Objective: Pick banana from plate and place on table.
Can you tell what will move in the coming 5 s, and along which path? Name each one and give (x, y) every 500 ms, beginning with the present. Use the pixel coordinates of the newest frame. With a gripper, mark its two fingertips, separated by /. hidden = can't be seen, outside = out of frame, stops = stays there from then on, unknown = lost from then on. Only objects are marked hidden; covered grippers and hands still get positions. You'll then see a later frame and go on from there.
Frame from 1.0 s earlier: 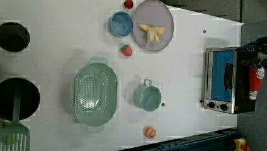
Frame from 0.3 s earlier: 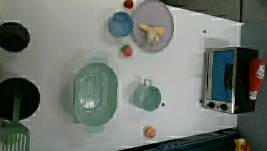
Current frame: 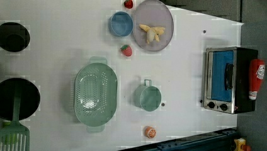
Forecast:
peeled toy banana: (152, 33) (152, 33) (152, 33) (152, 33) (152, 33) (152, 33) (152, 32) (153, 31) (160, 30) (202, 29) (224, 54)
black robot gripper: outside (197, 45)/(208, 62) (174, 41)/(185, 57) (174, 21)/(183, 39) (160, 22)/(168, 40) (150, 25)/(157, 42) (148, 26)/(153, 40) (151, 26)/(155, 35) (160, 24)/(162, 34) (201, 24)/(204, 35) (225, 48)/(229, 60)

